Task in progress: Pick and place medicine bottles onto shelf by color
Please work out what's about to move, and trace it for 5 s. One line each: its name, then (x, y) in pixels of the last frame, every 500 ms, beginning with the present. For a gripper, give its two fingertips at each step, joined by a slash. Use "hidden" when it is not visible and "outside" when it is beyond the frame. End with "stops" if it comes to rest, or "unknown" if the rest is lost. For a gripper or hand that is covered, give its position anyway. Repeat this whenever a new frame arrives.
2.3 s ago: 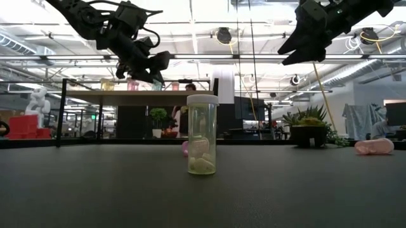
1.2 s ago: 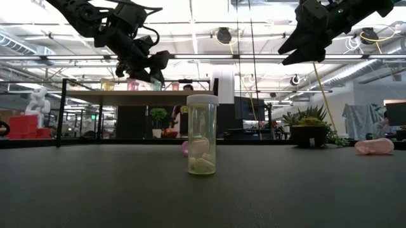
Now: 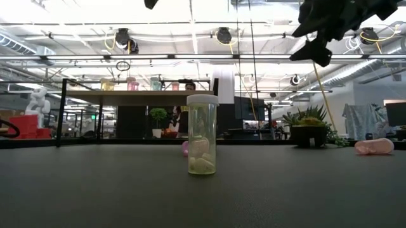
orange medicine bottle: (374, 146) (374, 146) (374, 146) (374, 146) (374, 147) (386, 147) (378, 138) (320, 86) (262, 34) (238, 18) (237, 18)
left gripper: outside outside (207, 59)/(218, 38) (219, 46)/(230, 30) (224, 46)/(232, 35) (228, 47)/(234, 35) (230, 41)/(234, 28) (231, 26)/(233, 15) (233, 11)/(232, 3) (230, 9)/(230, 0) (229, 10)/(230, 0)
right gripper: (290, 59)/(292, 35) (332, 82)/(348, 63) (377, 110)/(405, 98) (370, 123)/(404, 120) (364, 140)/(396, 146) (364, 146)/(399, 146) (360, 137)/(378, 134) (308, 82)/(316, 78) (255, 28)/(254, 21) (234, 11)/(231, 4) (233, 11)/(230, 5)

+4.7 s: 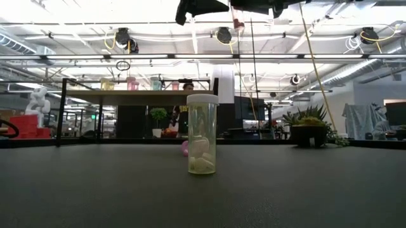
orange medicine bottle: (237, 17) (237, 18) (237, 20) (237, 22) (236, 25) (236, 25) (235, 26) (226, 31) (210, 41) (193, 51) (181, 79)
left gripper: (229, 9)/(230, 0) (228, 11)/(231, 0) (228, 7)/(235, 0) (232, 14)/(242, 1) (232, 16)/(244, 5) (232, 16)/(242, 9) (231, 16)/(240, 10) (222, 23)/(231, 18) (206, 34)/(215, 30) (191, 46)/(199, 43) (180, 73)/(188, 71)
right gripper: (233, 10)/(230, 3) (233, 12)/(230, 6) (234, 15)/(230, 9) (234, 17)/(230, 11) (232, 20)/(228, 14) (232, 20)/(228, 15) (232, 20)/(228, 13) (239, 28)/(232, 23) (254, 29)/(248, 23) (270, 30)/(265, 23) (270, 32)/(265, 25)

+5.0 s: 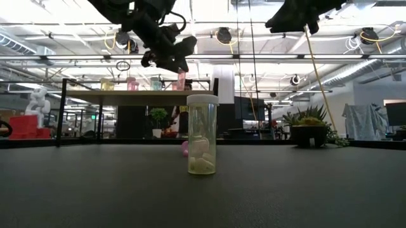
orange medicine bottle: (181, 79) (177, 81) (174, 82) stops
left gripper: (180, 73)/(188, 71) (174, 76)/(183, 74) (171, 78)/(180, 77) (171, 79)/(181, 78) (171, 79)/(184, 78) (170, 70)/(185, 67) (169, 50)/(183, 45) (171, 73)/(186, 63) (177, 98)/(193, 81) (208, 71)/(210, 45) (238, 42)/(239, 11)
right gripper: (270, 32)/(265, 25) (268, 34)/(264, 28) (267, 36)/(263, 30) (267, 36)/(263, 30) (267, 36)/(263, 30) (267, 36)/(263, 30) (267, 36)/(263, 30) (273, 45)/(268, 37) (281, 56)/(277, 47) (293, 60)/(291, 49) (304, 53)/(304, 39)

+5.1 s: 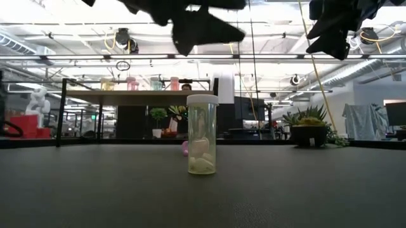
yellow medicine bottle: (202, 134) (202, 134) (202, 134) (207, 124) (207, 90) (148, 56) (101, 62) (92, 75) (94, 82) (98, 82) (93, 82)
left gripper: (244, 36)/(245, 4) (214, 92)/(207, 75) (204, 102)/(197, 104) (210, 101)/(204, 102) (209, 76)/(206, 75) (146, 51)/(155, 46) (99, 57)/(108, 57) (89, 71)/(99, 71) (90, 79)/(100, 79) (93, 80)/(104, 81) (88, 81)/(99, 81)
right gripper: (306, 52)/(307, 37) (309, 51)/(310, 36) (308, 51)/(310, 36) (308, 51)/(310, 36) (306, 49)/(307, 35) (294, 46)/(295, 32) (282, 46)/(283, 33) (274, 51)/(273, 39) (271, 53)/(269, 42) stops

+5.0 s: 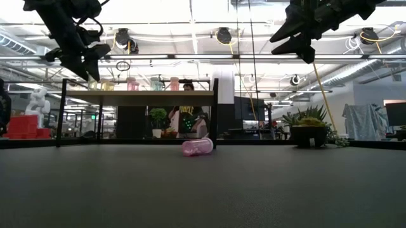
pink medicine bottle: (197, 147) (197, 147) (197, 147) (197, 147) (197, 147) (200, 147) (198, 147) (194, 147) (189, 147) (185, 146) (183, 146)
left gripper: (88, 81)/(99, 81) (94, 57)/(109, 58) (133, 65)/(148, 57) (173, 73)/(187, 56) (191, 123)/(210, 111) (193, 147)/(214, 138) (189, 149)/(213, 144) (186, 148)/(207, 144) (178, 143)/(195, 136) (165, 138)/(187, 119) (160, 149)/(193, 130)
right gripper: (271, 53)/(270, 41) (271, 53)/(270, 41) (275, 57)/(273, 45) (278, 61)/(277, 49) (292, 72)/(289, 60) (295, 74)/(291, 63) (297, 76)/(293, 64) (298, 76)/(294, 65) (299, 77)/(295, 66) (300, 77)/(296, 66) (303, 79)/(299, 68)

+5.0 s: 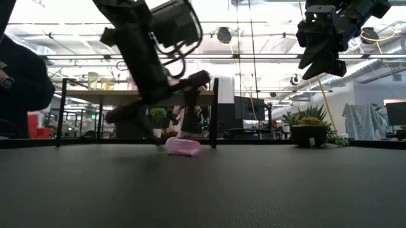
pink medicine bottle: (183, 146) (175, 146) (170, 146) (169, 146) (162, 138) (141, 77) (133, 58) (121, 69) (120, 81) stops
left gripper: (160, 149)/(193, 130) (159, 153)/(189, 139) (158, 153)/(180, 142) (157, 153)/(174, 142) (151, 143)/(166, 133) (136, 81)/(148, 73) (130, 56)/(140, 54) (117, 63)/(128, 63) (116, 74)/(127, 76) (119, 74)/(130, 75) (119, 75)/(130, 77)
right gripper: (303, 79)/(299, 68) (307, 80)/(304, 70) (308, 81)/(305, 71) (309, 82)/(306, 72) (309, 82)/(306, 72) (298, 74)/(297, 64) (272, 52)/(273, 44) (271, 57)/(271, 50) (271, 55)/(270, 48) (269, 53)/(268, 46) (268, 51)/(267, 45)

